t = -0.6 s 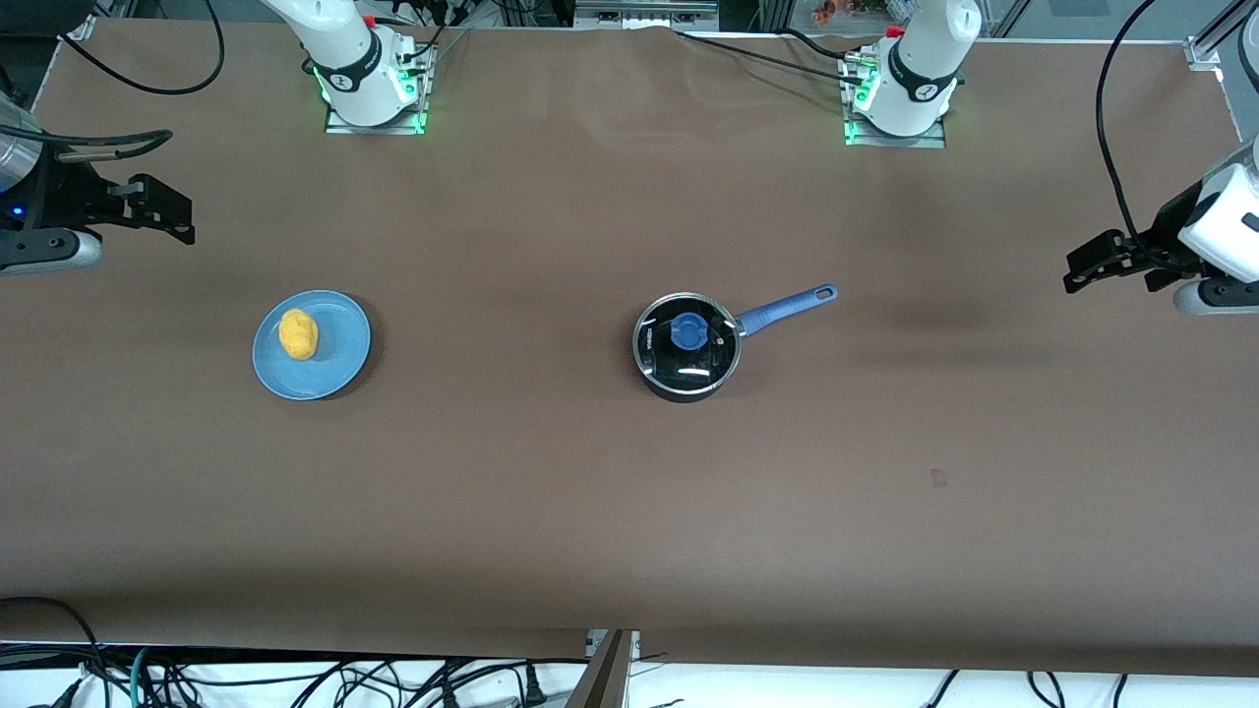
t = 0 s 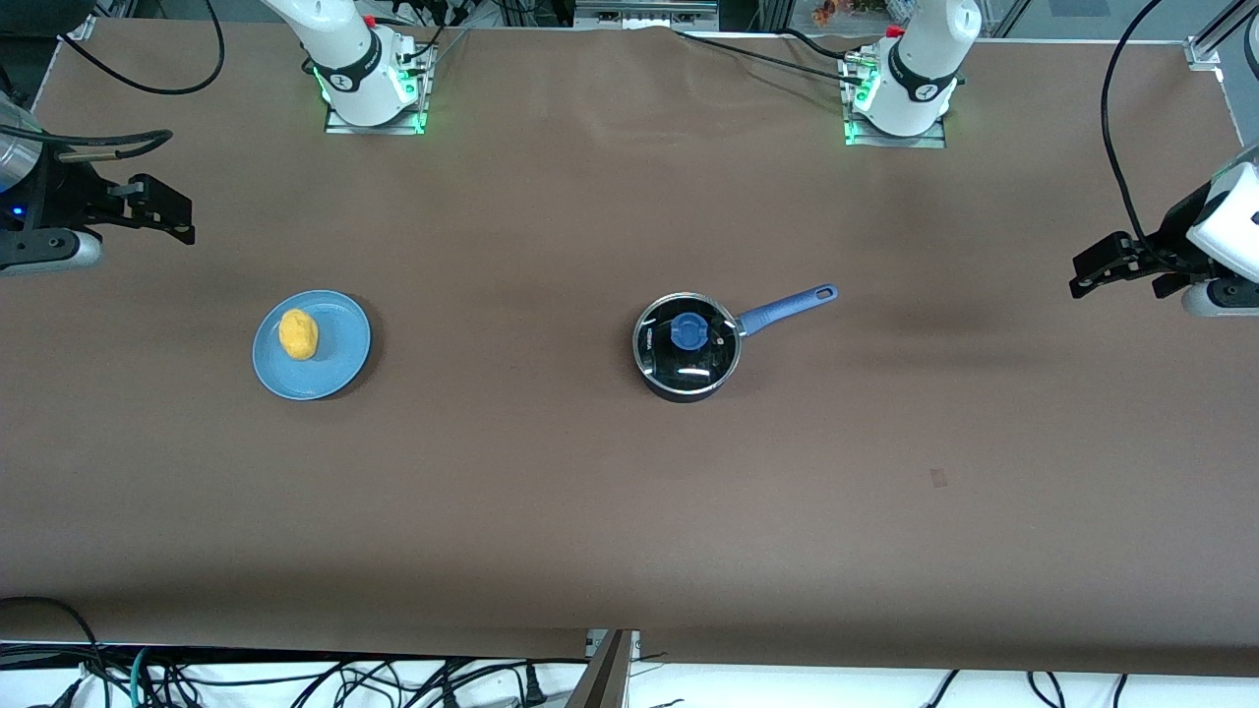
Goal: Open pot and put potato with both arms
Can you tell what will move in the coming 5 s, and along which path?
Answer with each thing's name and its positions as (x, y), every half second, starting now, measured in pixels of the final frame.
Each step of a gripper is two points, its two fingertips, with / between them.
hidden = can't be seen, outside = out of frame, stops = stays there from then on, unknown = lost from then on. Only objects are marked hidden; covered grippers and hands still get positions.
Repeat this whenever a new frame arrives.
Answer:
glass lid with blue knob: (687, 342) (687, 342) (687, 342) (687, 342) (687, 342) (687, 342) (687, 342) (687, 342) (697, 353) (708, 366) (758, 379)
robot's left gripper: (1075, 291)/(1151, 289) (1074, 292)/(1150, 291) (1063, 302)/(1138, 302) (1062, 282)/(1137, 282) (874, 264)/(941, 254) (698, 297)/(754, 283) (659, 305)/(713, 292) (664, 324)/(717, 313) (677, 328)/(700, 322) (697, 332)/(703, 331) (739, 332)/(744, 331)
robot's right gripper: (104, 246)/(188, 238) (104, 246)/(188, 238) (104, 246)/(188, 238) (108, 249)/(191, 241) (121, 251)/(202, 241) (139, 269)/(217, 259) (177, 306)/(248, 296) (190, 317)/(261, 306) (211, 338)/(279, 327) (260, 355)/(317, 346) (248, 350)/(301, 338)

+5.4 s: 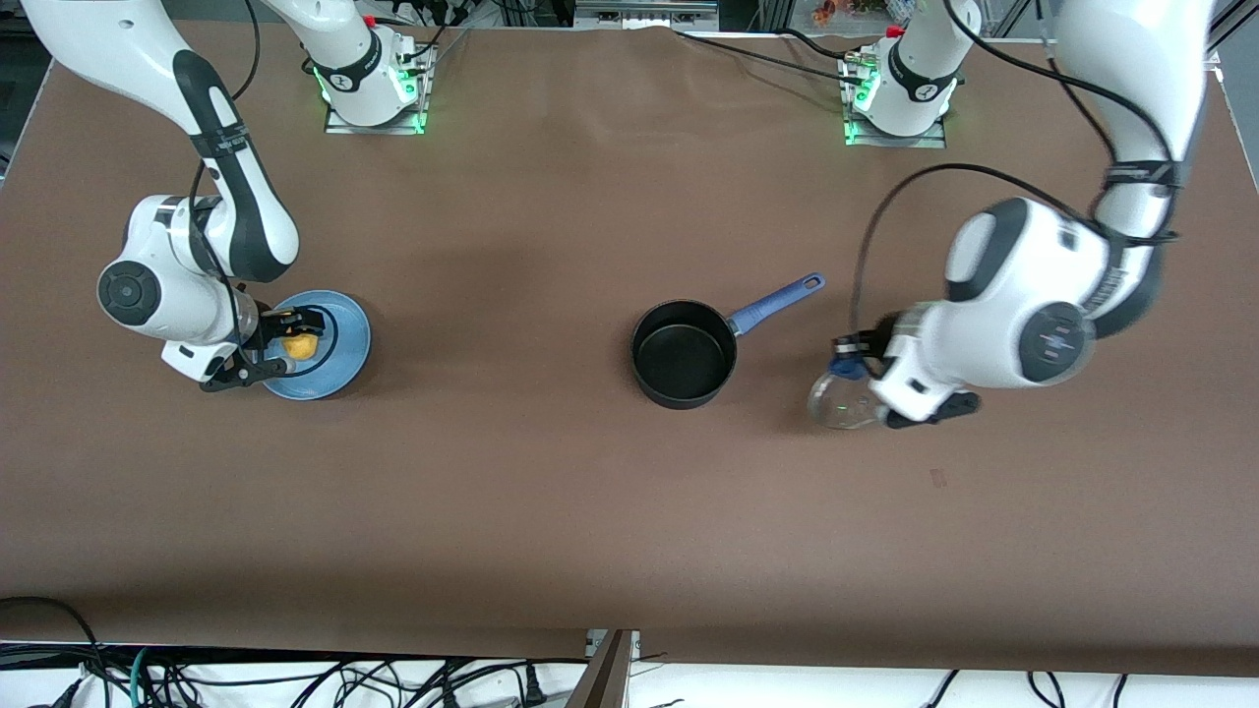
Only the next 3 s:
yellow potato: (299, 342) (299, 344) (306, 350) (412, 348) (563, 320) (642, 335) (661, 344)
glass lid with blue knob: (848, 395) (937, 385) (977, 373) (982, 361) (956, 347) stops
robot's left gripper: (844, 341)/(849, 340) (954, 340)/(959, 339) (966, 335)/(970, 334) (977, 325)/(980, 323) (972, 320)/(991, 310) (1022, 324)/(1056, 314) (1041, 254)/(1106, 260)
robot's right gripper: (265, 344)/(316, 332) (284, 338)/(313, 331) (276, 349)/(305, 342) (400, 339)/(432, 335) (544, 314)/(576, 317) (633, 325)/(663, 331) (660, 334)/(689, 340)

